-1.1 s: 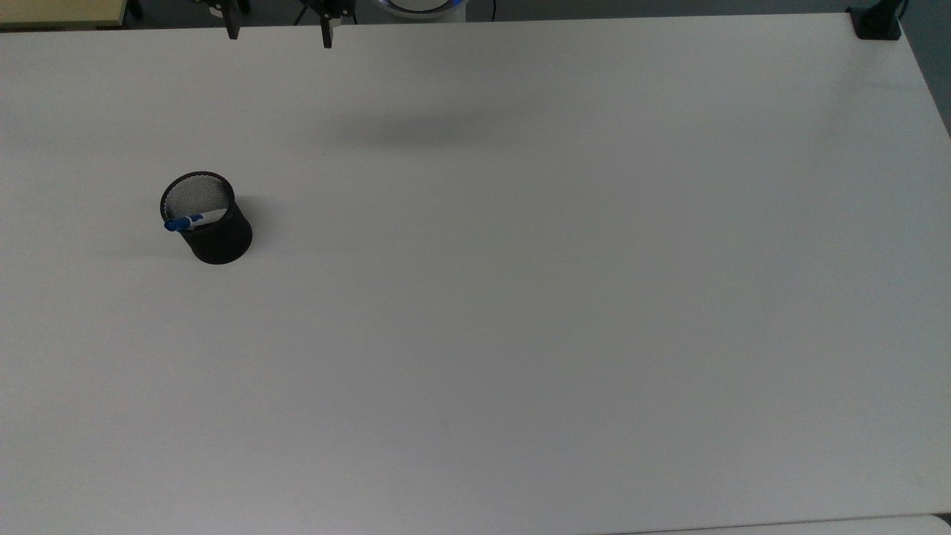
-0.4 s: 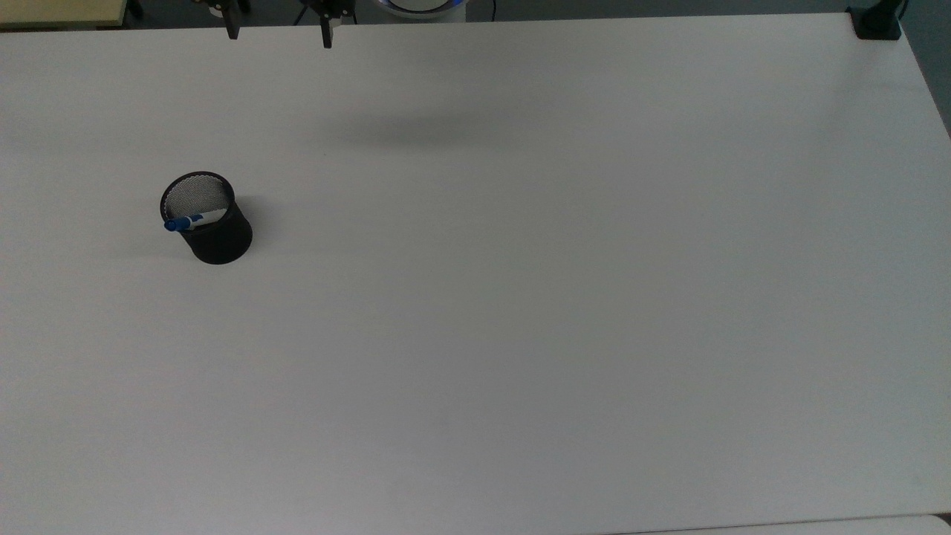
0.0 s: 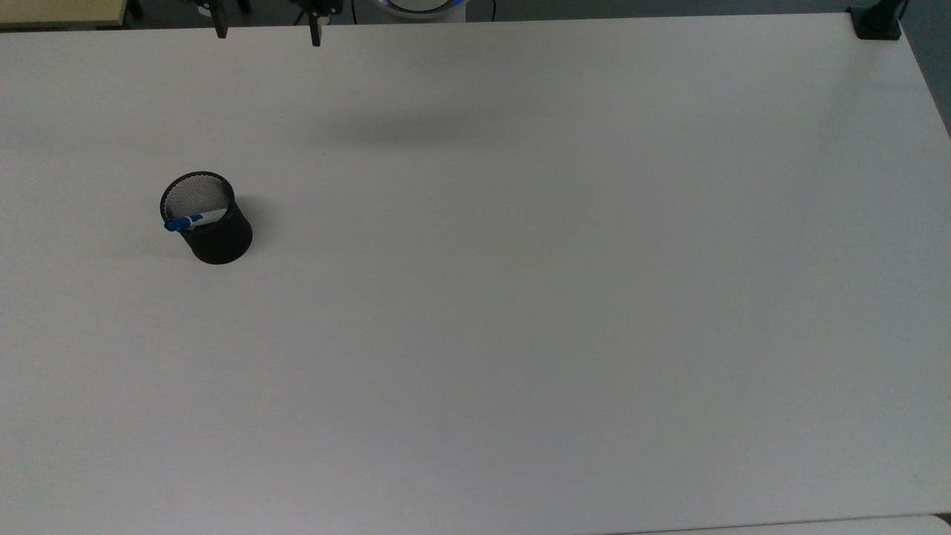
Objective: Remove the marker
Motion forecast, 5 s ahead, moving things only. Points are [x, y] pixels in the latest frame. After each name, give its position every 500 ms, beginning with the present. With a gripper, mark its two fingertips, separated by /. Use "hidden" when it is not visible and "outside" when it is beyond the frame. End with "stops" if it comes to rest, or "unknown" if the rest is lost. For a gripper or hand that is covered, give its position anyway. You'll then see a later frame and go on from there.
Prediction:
blue and white marker: [201, 218] [201, 218] [201, 218] [201, 218] [201, 218] [201, 218] [186, 214] [160, 140] [236, 101] [328, 134] [392, 183]
gripper: [226, 35]/[311, 41] [157, 81]/[243, 85] [114, 128]/[191, 148] [137, 205]/[203, 222] [160, 227]/[192, 236] [159, 234]/[197, 244] [170, 239]/[183, 242] [112, 156]/[127, 161] [220, 106]/[236, 109] [360, 194]/[373, 193] [397, 236]/[410, 236]

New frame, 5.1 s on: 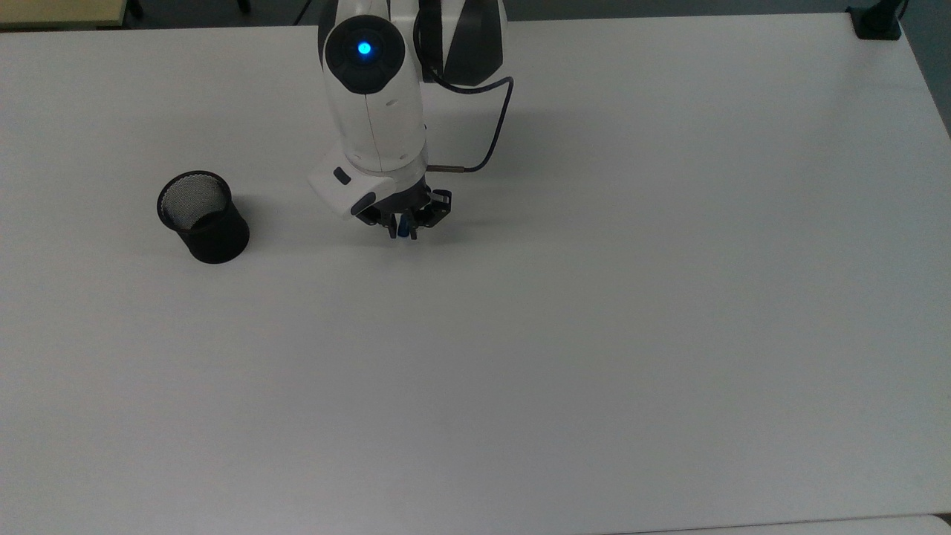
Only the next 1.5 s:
gripper: [396, 238]/[412, 238] [371, 232]/[435, 236] [306, 108]/[383, 118] [287, 15]/[367, 26]

